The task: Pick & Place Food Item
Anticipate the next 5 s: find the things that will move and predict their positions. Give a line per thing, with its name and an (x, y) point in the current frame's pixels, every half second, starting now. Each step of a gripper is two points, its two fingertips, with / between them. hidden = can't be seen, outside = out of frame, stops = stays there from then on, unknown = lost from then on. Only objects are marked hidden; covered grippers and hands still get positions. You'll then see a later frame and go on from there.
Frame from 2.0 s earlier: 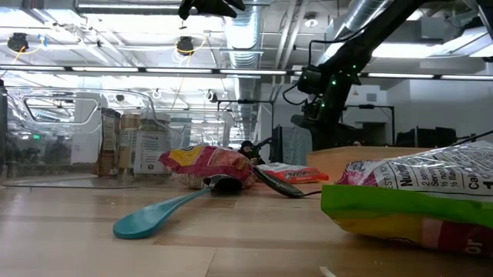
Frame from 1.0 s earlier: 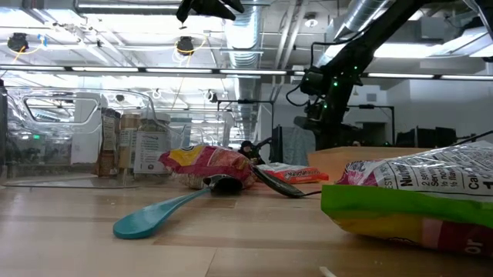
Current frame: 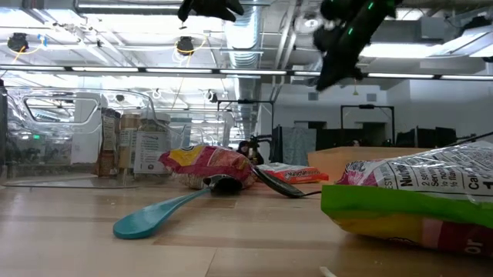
robot's left gripper: (237, 19)/(243, 13) (248, 9)/(252, 2) outside outside outside outside (209, 118)/(247, 104) (206, 152)/(241, 143) (198, 166)/(230, 158) (187, 170)/(218, 162) (161, 203)/(197, 196)
robot's right gripper: (318, 92)/(318, 92) (346, 11)/(346, 11) (351, 12)/(351, 12) (357, 22)/(358, 25) (359, 17)/(359, 22) (361, 11)/(361, 16) (362, 9)/(361, 14) (365, 5)/(363, 10) stops

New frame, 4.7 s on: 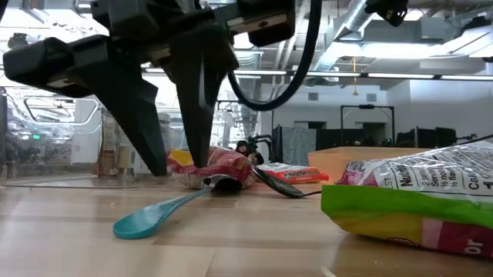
spoon with teal handle: (174, 206) (174, 206) (174, 206) (160, 201) (145, 198) (209, 120) (281, 32) hidden hidden hidden hidden
robot's left gripper: (163, 172)/(197, 165) (152, 215)/(190, 210) (147, 229)/(182, 225) (159, 233)/(169, 232) (163, 200)/(175, 195) (244, 71)/(245, 70) (298, 21)/(298, 20) outside outside outside outside
robot's right gripper: (367, 6)/(366, 11) (370, 8)/(368, 13) (370, 8)/(368, 13) (372, 8)/(371, 13) (374, 7)/(373, 12) (374, 7)/(373, 13) outside/(372, 2) outside outside outside outside

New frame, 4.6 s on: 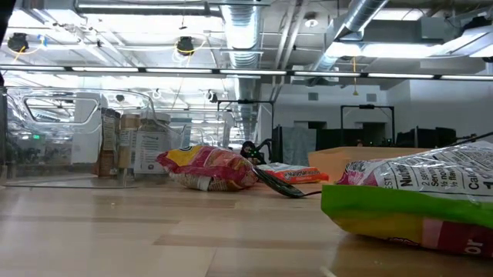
spoon with teal handle: hidden hidden hidden hidden (337, 2) (344, 16) (351, 53) (350, 84) (349, 106) (354, 124) hidden
robot's left gripper: outside outside outside outside outside outside (246, 7)/outside (214, 1)/outside outside (214, 4)/outside (213, 11)/(217, 7)
robot's right gripper: outside outside outside outside outside outside (341, 55)/(341, 55) (341, 89)/(341, 89) (346, 109)/(346, 109) (355, 130)/(355, 130) (349, 141)/(349, 141)

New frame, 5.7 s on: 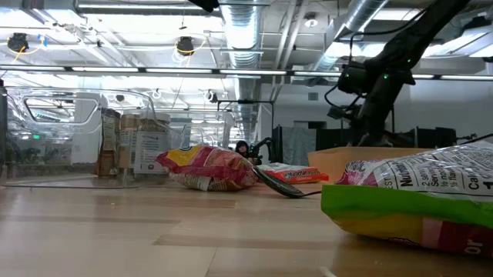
robot's left gripper: (213, 11)/(217, 8) (213, 11)/(217, 8) (213, 11)/(217, 8) (218, 6)/(221, 1) outside outside outside outside outside outside outside
robot's right gripper: (349, 161)/(349, 161) (346, 160)/(352, 162) (333, 118)/(339, 123) (327, 45)/(328, 55) outside/(326, 1) (337, 17)/(333, 32) (332, 84)/(335, 99) (326, 127)/(334, 133) (319, 167)/(329, 170) (328, 181)/(337, 181) (322, 187)/(329, 188)

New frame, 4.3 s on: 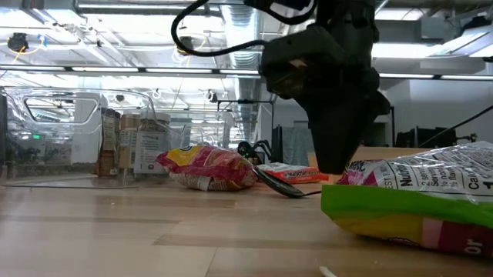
large metal spoon: (319, 188) (319, 188) (319, 188) (319, 188) (322, 188) (325, 188) (329, 154) (333, 112) (340, 91) (346, 75) (359, 94)
green-edged snack bag: (416, 199) (416, 199) (416, 199) (416, 199) (416, 199) (416, 199) (408, 201) (399, 203) stops
robot's right gripper: (324, 173)/(334, 174) (326, 188)/(334, 189) (318, 187)/(325, 187) (313, 186)/(320, 186) (319, 203)/(325, 202) (328, 205)/(330, 204) (331, 197)/(332, 197) (310, 118)/(310, 118) (329, 93)/(329, 93) (340, 76)/(340, 76) (342, 92)/(342, 92)

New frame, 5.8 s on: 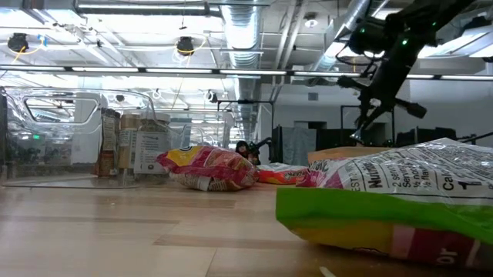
robot's right gripper: (360, 130)/(360, 130) (356, 151)/(356, 151) (352, 154)/(352, 154) (350, 153)/(354, 154) (343, 136)/(346, 138) (341, 73)/(343, 76) (386, 7)/(385, 15) outside/(391, 0) outside outside/(418, 3) (461, 123)/(409, 122)

